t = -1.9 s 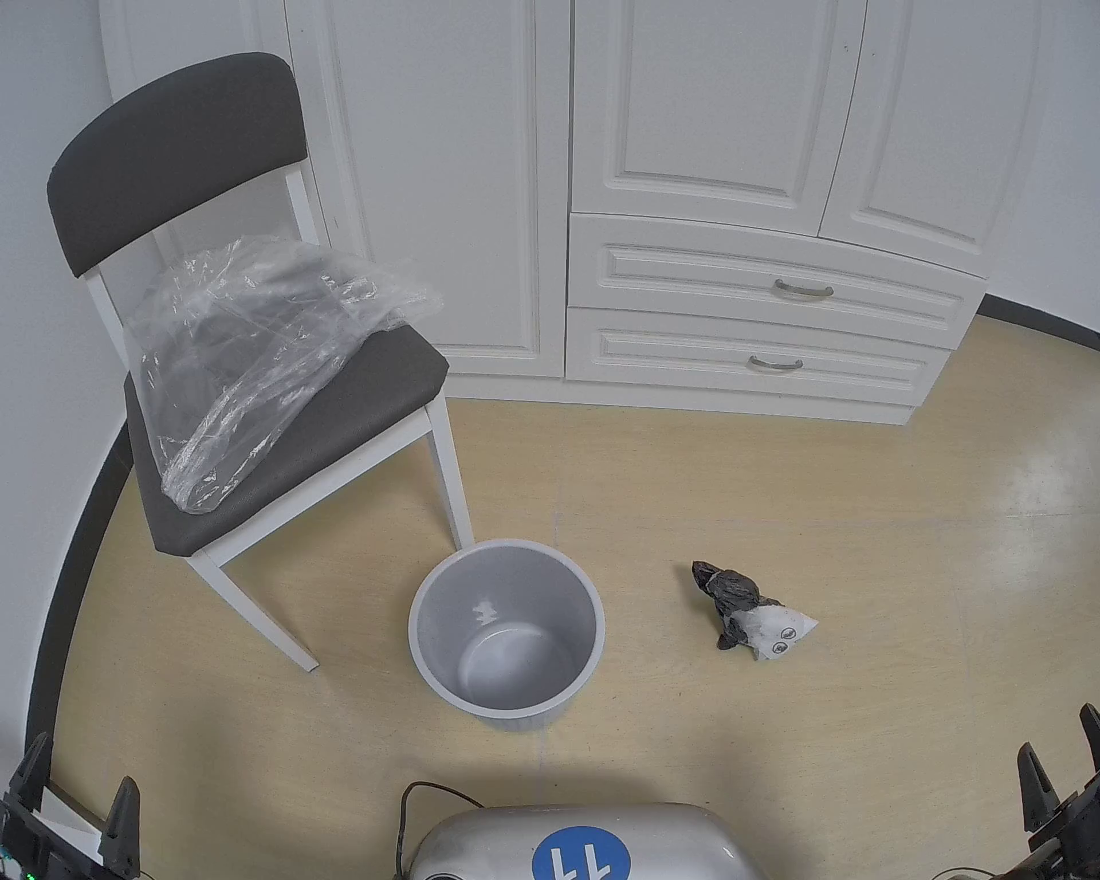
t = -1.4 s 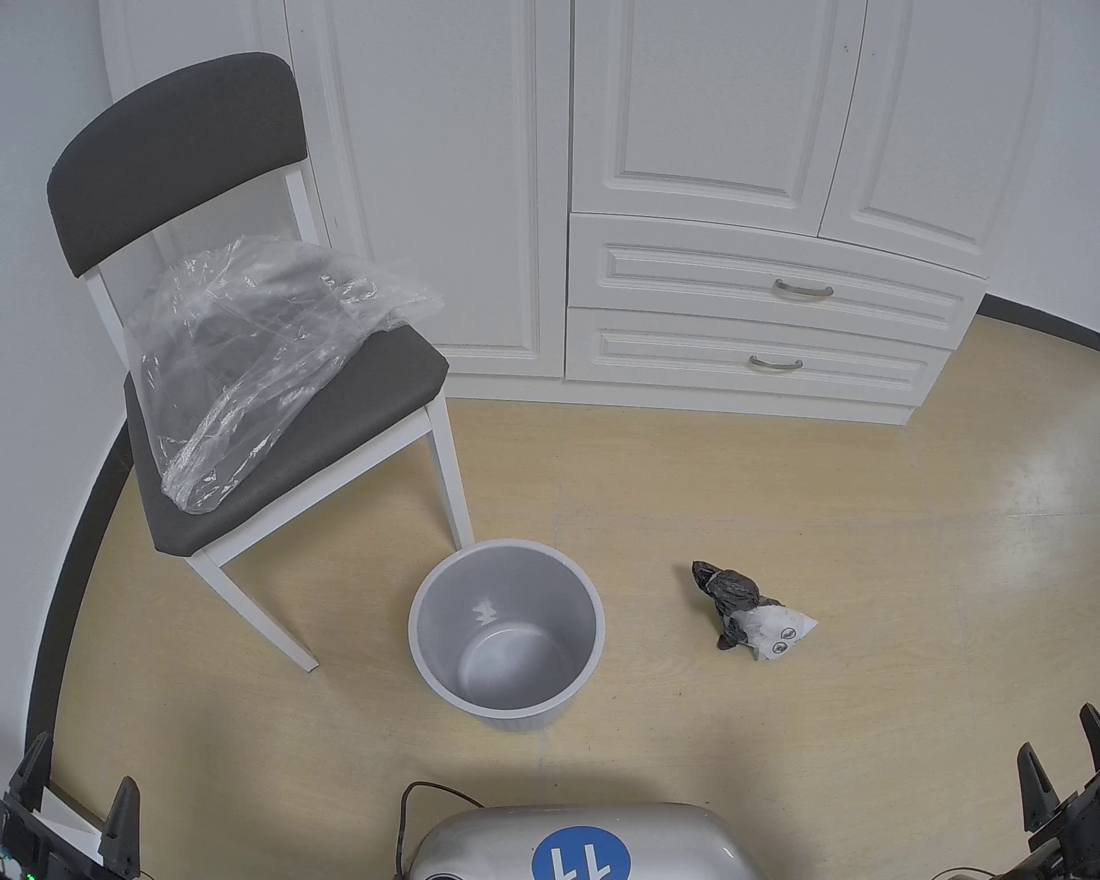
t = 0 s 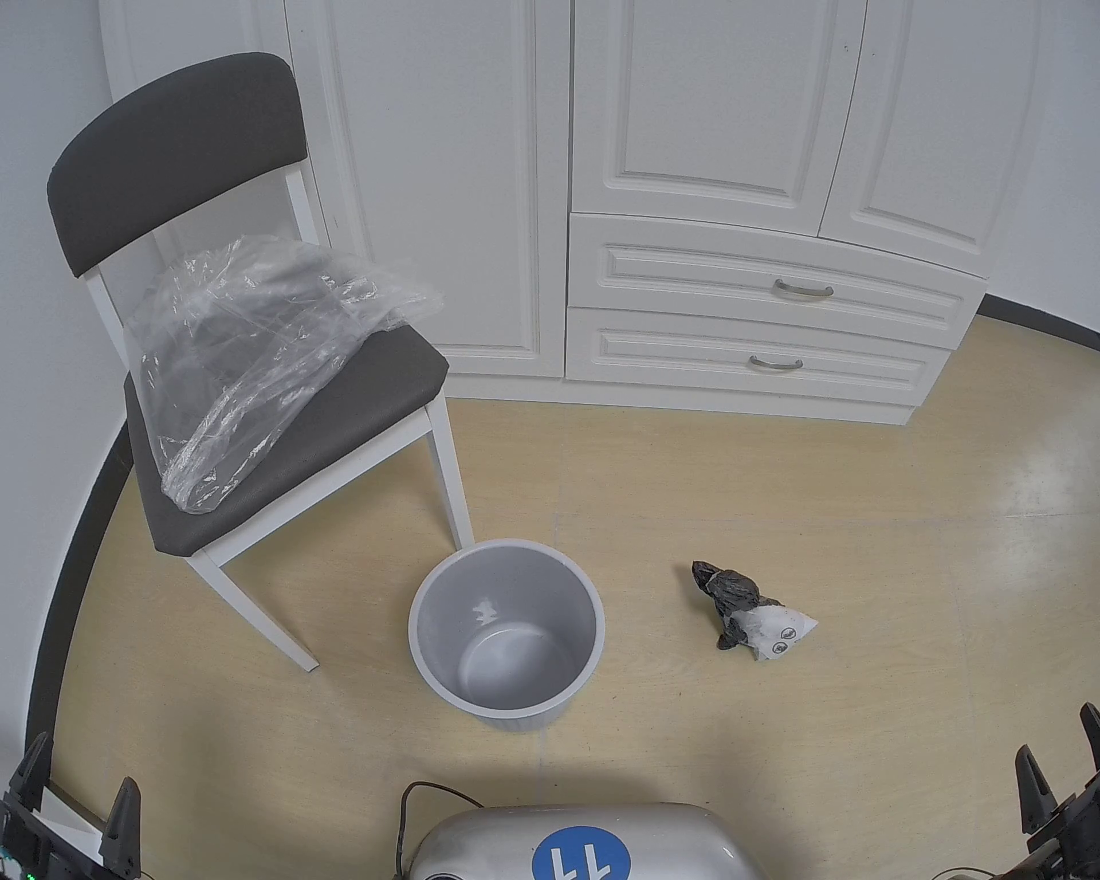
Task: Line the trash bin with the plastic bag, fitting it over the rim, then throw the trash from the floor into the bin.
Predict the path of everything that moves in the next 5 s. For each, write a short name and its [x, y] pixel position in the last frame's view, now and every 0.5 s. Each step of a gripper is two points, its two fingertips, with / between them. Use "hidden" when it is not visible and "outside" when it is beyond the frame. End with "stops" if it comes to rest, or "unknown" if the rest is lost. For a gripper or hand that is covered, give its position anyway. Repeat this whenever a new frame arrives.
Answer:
robot's left gripper: [50, 737]/[130, 780] [52, 738]/[130, 780] [14, 691]/[108, 776] outside/[67, 739] outside/[56, 684] [25, 541]/[101, 554] [89, 498]/[172, 522] [142, 427]/[219, 460] [155, 395]/[229, 427] [165, 398]/[239, 432] [163, 399]/[237, 432]
robot's right gripper: [1024, 749]/[1084, 709] [1023, 750]/[1082, 709] [1022, 751]/[1083, 707] [1099, 701]/outside [1086, 624]/outside [1044, 506]/[1077, 483] [992, 498]/[1034, 487] [985, 500]/[1029, 490] [983, 502]/[1027, 492] [987, 498]/[1030, 489] [989, 494]/[1031, 484]

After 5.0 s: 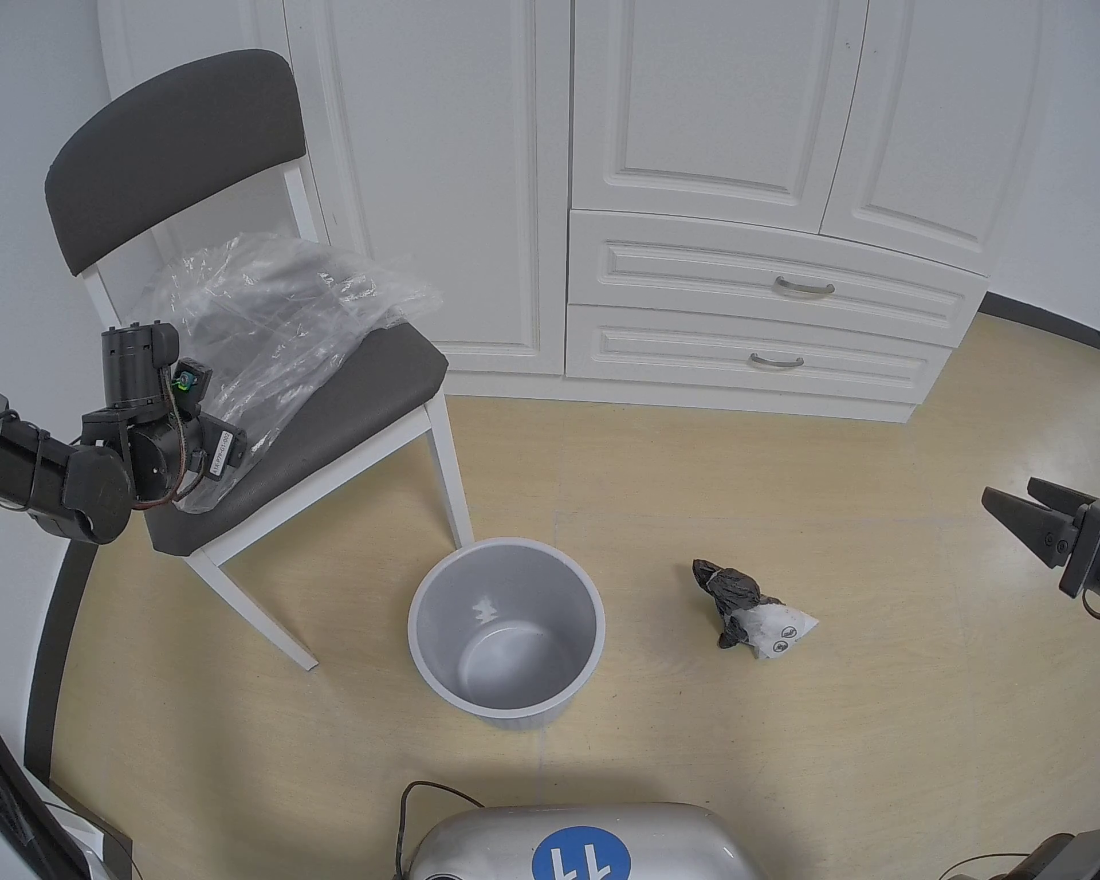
clear plastic bag: [254, 352] [254, 350] [254, 347] [295, 357] [336, 366] [392, 382] [480, 403] [547, 416] [556, 413] [553, 406] [547, 393]
robot's left gripper: [163, 399]/[237, 432] [192, 406]/[211, 415] [198, 393]/[202, 395] [230, 348]/[235, 350] [297, 315]/[303, 317] [349, 241]/[356, 243] [384, 175]/[392, 177] [435, 138]/[445, 139] [451, 126]/[460, 126] [457, 122]/[467, 123] [459, 102]/[469, 102]
robot's right gripper: [989, 494]/[1031, 484] [990, 491]/[1032, 481] [991, 492]/[1033, 480] [945, 544]/[991, 515] [892, 510]/[948, 492] [836, 557]/[896, 541] [808, 550]/[861, 558] [761, 510]/[807, 551] [746, 521]/[796, 560] [773, 540]/[775, 542] [761, 526]/[791, 553]

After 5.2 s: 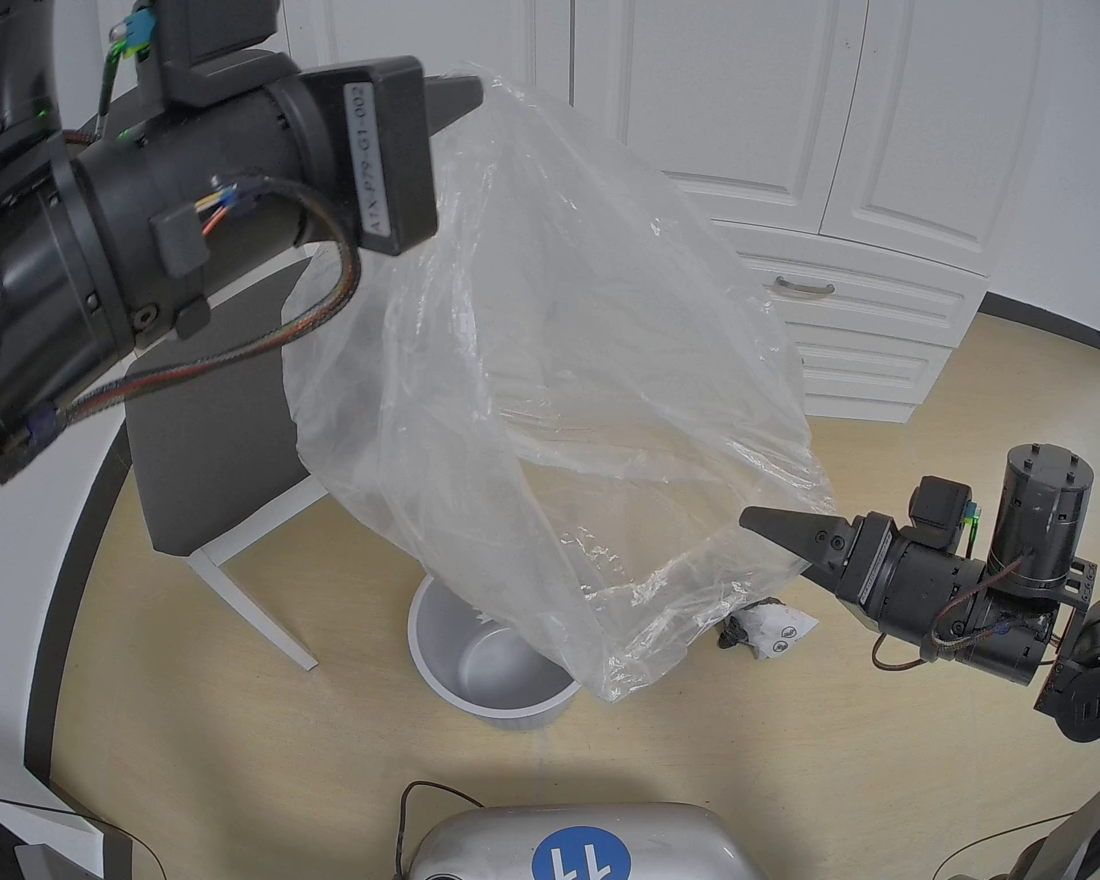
clear plastic bag: [543, 387] [547, 394] [557, 394] [570, 496] [584, 597] [591, 673] [575, 646] [559, 619] [553, 612] [560, 617] [556, 593]
robot's left gripper: [466, 86]/[477, 87] [486, 73]/[497, 73] [490, 79]/[500, 79] [439, 241]/[448, 243] [358, 487]/[365, 489] [319, 576]/[324, 578] [284, 513]/[289, 513] [298, 464]/[303, 464] [279, 469]/[283, 469] stops
robot's right gripper: [748, 517]/[795, 560] [728, 521]/[776, 561] [751, 543]/[758, 548] [784, 526]/[786, 528] [818, 608]/[821, 609] [848, 624]/[851, 623] [840, 648]/[844, 647] [818, 654]/[822, 651] [830, 647]/[833, 644] [835, 617]/[839, 614] [806, 568]/[809, 566]

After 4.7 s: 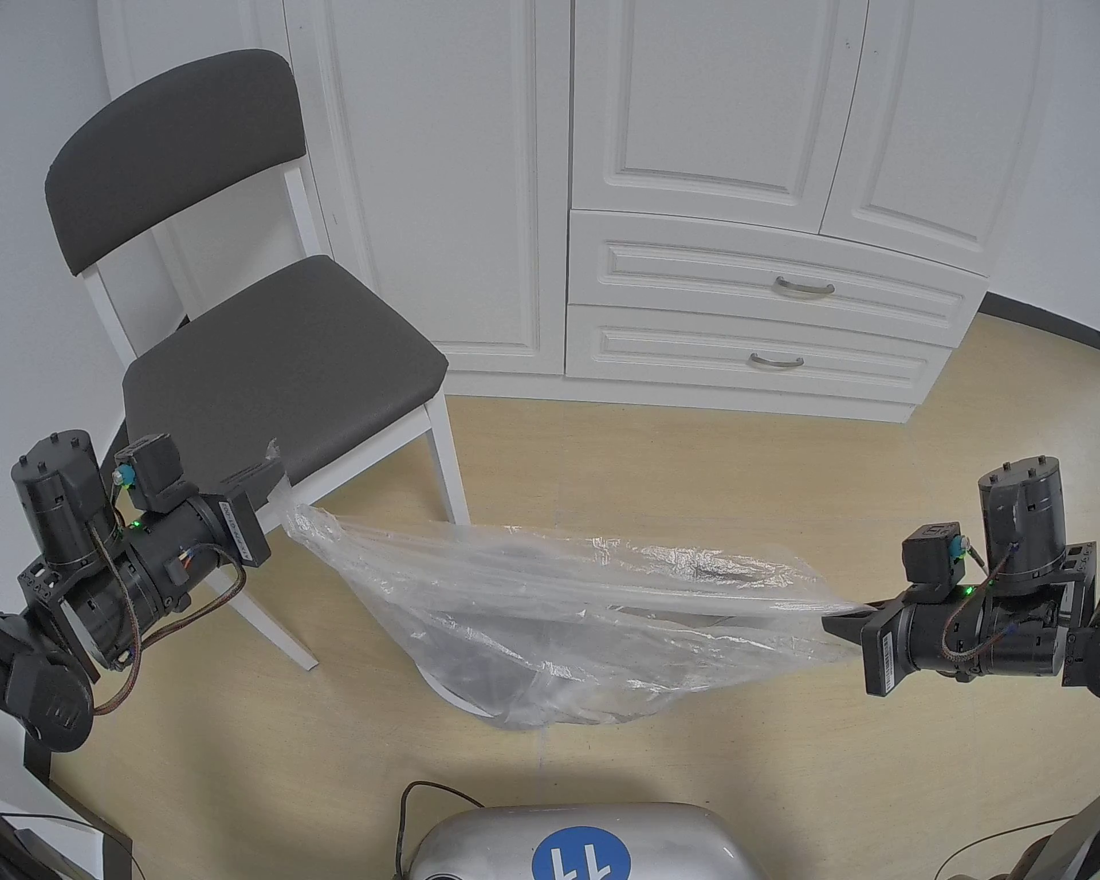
clear plastic bag: [560, 615] [553, 577] [543, 567] [533, 586] [523, 604] [523, 610] [530, 608] [526, 639] [520, 671] [525, 666] [533, 657]
robot's left gripper: [276, 464]/[280, 463] [286, 461]/[290, 461] [310, 479]/[314, 480] [324, 541]/[328, 543] [309, 538]/[313, 540] [326, 606]/[330, 610] [335, 633]/[339, 637] [336, 633]/[340, 637] [361, 606]/[365, 608] [464, 529]/[468, 529] [548, 542]/[552, 541]
robot's right gripper: [828, 620]/[832, 617] [791, 512]/[795, 510] [750, 624]/[753, 620] [725, 737]/[727, 732] [715, 587]/[719, 585] [701, 454]/[704, 455] [695, 492]/[698, 493] [689, 561]/[693, 560] [662, 547]/[666, 547] [596, 589]/[600, 589] [592, 600]/[595, 600]

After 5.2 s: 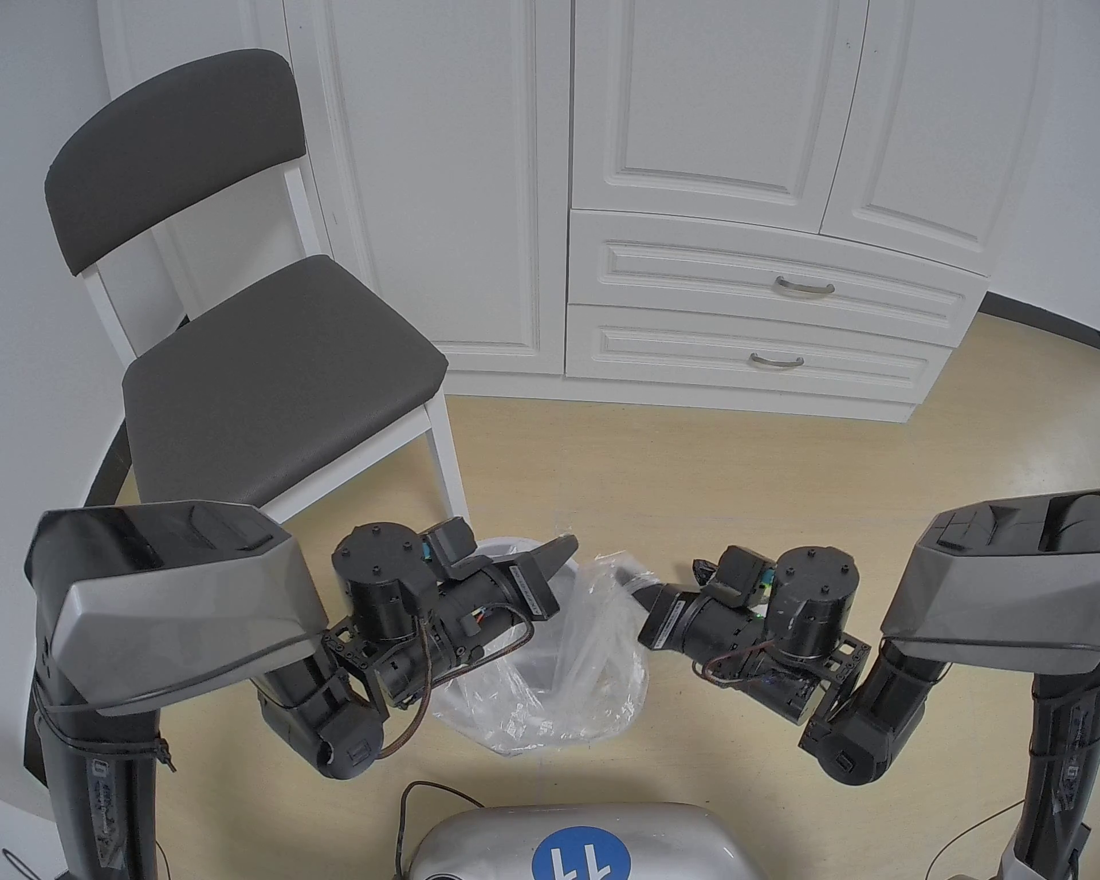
clear plastic bag: [541, 650] [571, 645] [567, 641] [548, 644] [540, 650] [546, 658] [551, 667] [549, 672] stops
robot's left gripper: [569, 541]/[573, 540] [598, 554]/[601, 553] [580, 565]/[583, 564] [546, 545]/[550, 544] [526, 494]/[529, 492] [499, 521]/[541, 506] [433, 566]/[500, 581] [382, 589]/[447, 636] [408, 627]/[473, 698] [358, 623]/[423, 675] [393, 629]/[459, 682]
robot's right gripper: [621, 574]/[624, 574] [664, 540]/[667, 541] [659, 540]/[662, 540] [613, 569]/[616, 569] [592, 611]/[595, 611] [606, 622]/[671, 601] [654, 666]/[726, 618] [669, 653]/[741, 602] [647, 657]/[721, 604] [634, 698]/[706, 642] [634, 706]/[704, 649]

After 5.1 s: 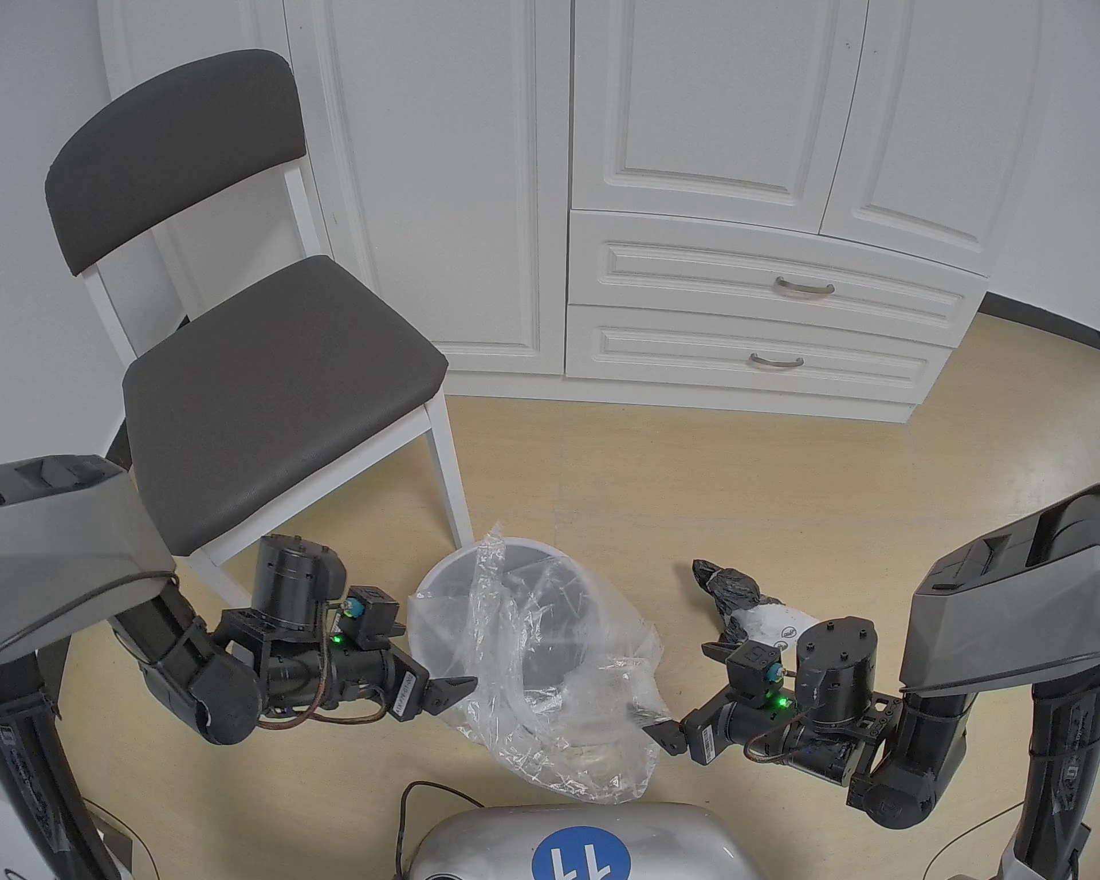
clear plastic bag: [541, 672] [548, 674] [528, 667] [530, 669] [532, 671] [542, 665] [557, 654] [556, 649] [555, 655] [552, 662] [550, 663]
robot's left gripper: [403, 629]/[472, 680] [406, 630]/[480, 678] [305, 608]/[376, 658] [294, 592]/[366, 639] [306, 603]/[377, 655] [318, 615]/[388, 666] [309, 618]/[376, 662] [298, 616]/[365, 658] [297, 603]/[366, 643] [296, 577]/[370, 614] [293, 562]/[368, 598]
robot's right gripper: [633, 706]/[704, 649] [633, 707]/[704, 651] [660, 726]/[726, 661] [682, 749]/[742, 680] [679, 732]/[741, 659] [687, 695]/[744, 629] [712, 674]/[755, 619] [753, 637]/[792, 590] [748, 570]/[801, 530] [630, 598]/[705, 539] [543, 702]/[594, 611]

